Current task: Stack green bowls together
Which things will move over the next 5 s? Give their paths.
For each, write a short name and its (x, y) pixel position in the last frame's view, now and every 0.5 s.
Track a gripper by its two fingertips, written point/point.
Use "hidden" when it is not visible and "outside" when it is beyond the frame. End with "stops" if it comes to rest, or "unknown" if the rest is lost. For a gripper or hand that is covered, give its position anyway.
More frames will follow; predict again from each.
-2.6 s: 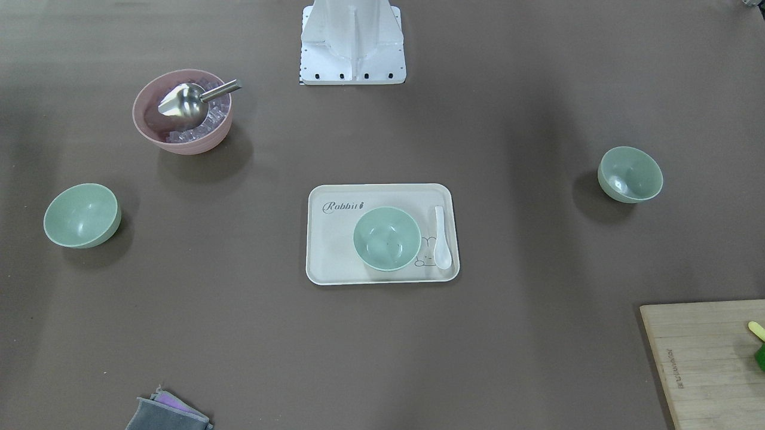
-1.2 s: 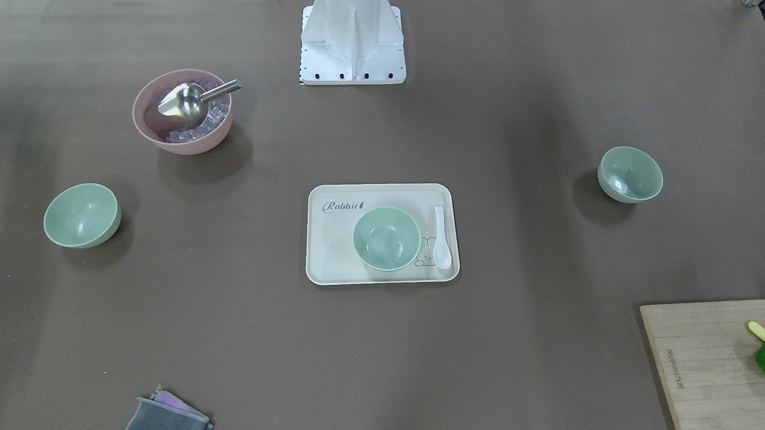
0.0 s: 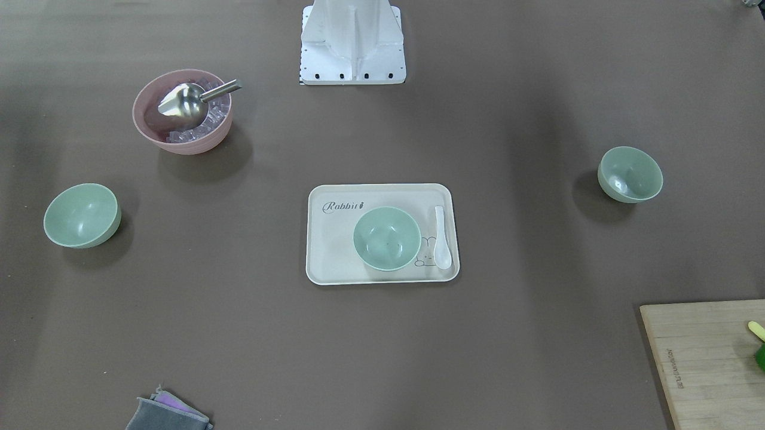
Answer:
robot's left gripper: outside outside outside outside outside outside outside/(736, 171) (736, 175)/(698, 173) (704, 168)/(668, 166) (691, 183)/(659, 181) (682, 188)/(653, 187)

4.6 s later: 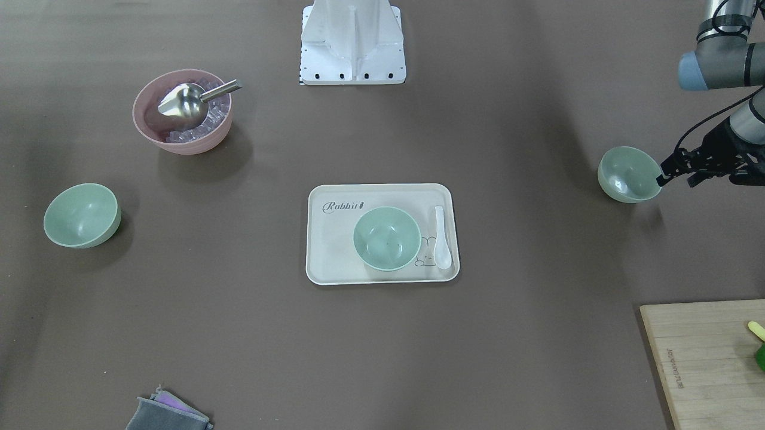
green bowl: (630, 174) (629, 174) (628, 174) (628, 173) (628, 173) (627, 172) (626, 171) (625, 170) (612, 164) (594, 164) (564, 176)
robot's left gripper: (689, 185)/(658, 184) (679, 188)/(652, 187) (666, 189)/(651, 188) (658, 186)/(644, 185) (657, 184)/(644, 182) (659, 174)/(647, 173) (655, 173)/(646, 172) (651, 172)/(649, 172) (641, 162)/(639, 162) (624, 165)/(622, 165) (598, 174)/(596, 174)
robot's right gripper: outside outside outside outside outside outside outside outside outside outside (28, 227)/outside

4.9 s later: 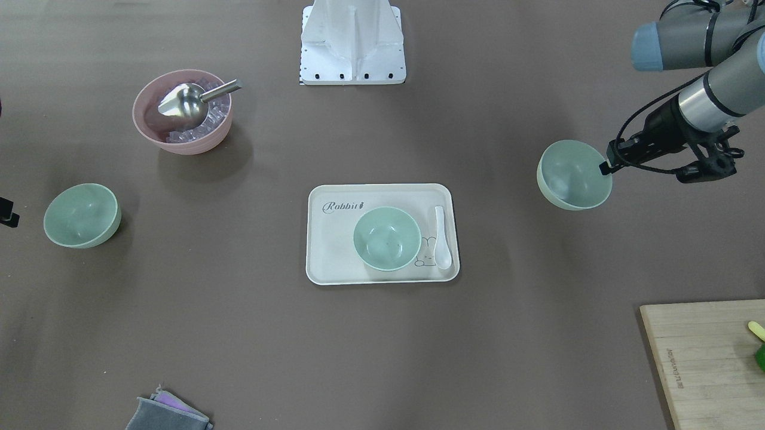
green bowl: (574, 174) (533, 183) (497, 191) (495, 192) (494, 192) (494, 192) (485, 194) (457, 201) (431, 210) (410, 222) (393, 232)
green bowl: (82, 215) (82, 215) (82, 215) (82, 215) (84, 214) (86, 213) (89, 212) (93, 215) (102, 217) (117, 219) (129, 221)
robot's left gripper: (604, 172)/(603, 172) (572, 181)/(571, 182) (531, 181)/(529, 181) (527, 182)/(525, 182) (527, 182)/(526, 182) (528, 182)/(526, 183) (527, 182)/(525, 183) (496, 186)/(495, 186) (458, 202)/(457, 203) (434, 216)/(432, 216) (426, 220)/(425, 221)
robot's right gripper: (19, 224)/outside (50, 228)/outside (66, 226)/(19, 231) (64, 222)/(28, 226) (61, 221)/(46, 223) (63, 220)/(53, 222) (63, 217)/(61, 217) (62, 215)/(60, 216) (74, 222)/(72, 222) (89, 224)/(87, 224) (100, 224)/(98, 224)

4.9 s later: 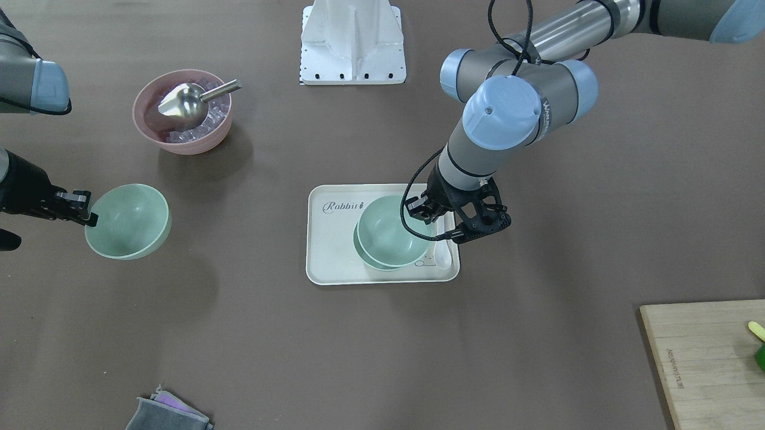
green bowl: (128, 221) (131, 221) (135, 222) (139, 222) (140, 222) (141, 222) stops
robot's right gripper: (98, 224)/(96, 224) (104, 225)/(101, 225) (105, 226)/(103, 226) (109, 226)/(106, 226) (111, 226)/(108, 226) (111, 226)/(109, 226) stops

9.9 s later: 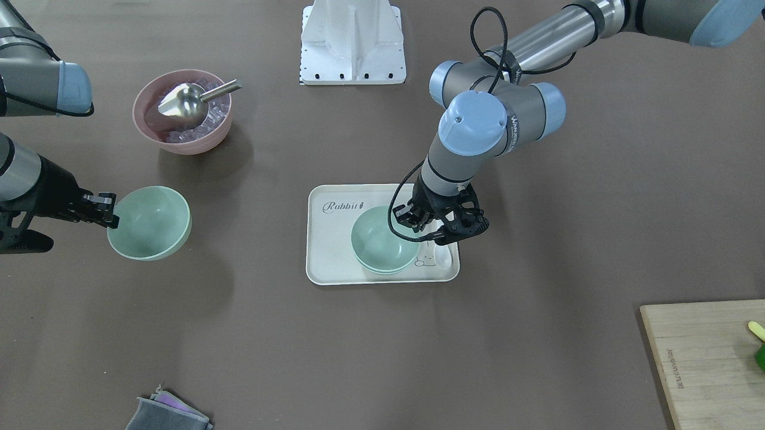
green bowl: (149, 223) (149, 223) (148, 223) (147, 225) (147, 225) (159, 223) (190, 221) (221, 218) (268, 219) (339, 225) (367, 227)
robot's left gripper: (416, 229)/(415, 229) (416, 229)/(415, 229) (415, 228)/(414, 229) (415, 229)/(413, 229) (415, 230)/(413, 230) (424, 226)/(403, 231) (444, 220)/(403, 229) (478, 214)/(437, 223) (491, 214)/(451, 223) (498, 211)/(457, 220) (498, 212)/(458, 220)
robot's right gripper: (119, 226)/(117, 226) (119, 226)/(117, 227) (119, 226)/(117, 227) (118, 228)/(115, 228) (118, 228)/(116, 228) (119, 228)/(116, 228) (123, 231)/(121, 231) (157, 224)/(154, 224) (243, 216)/(241, 216) (311, 226)/(309, 226) (339, 233)/(337, 233)

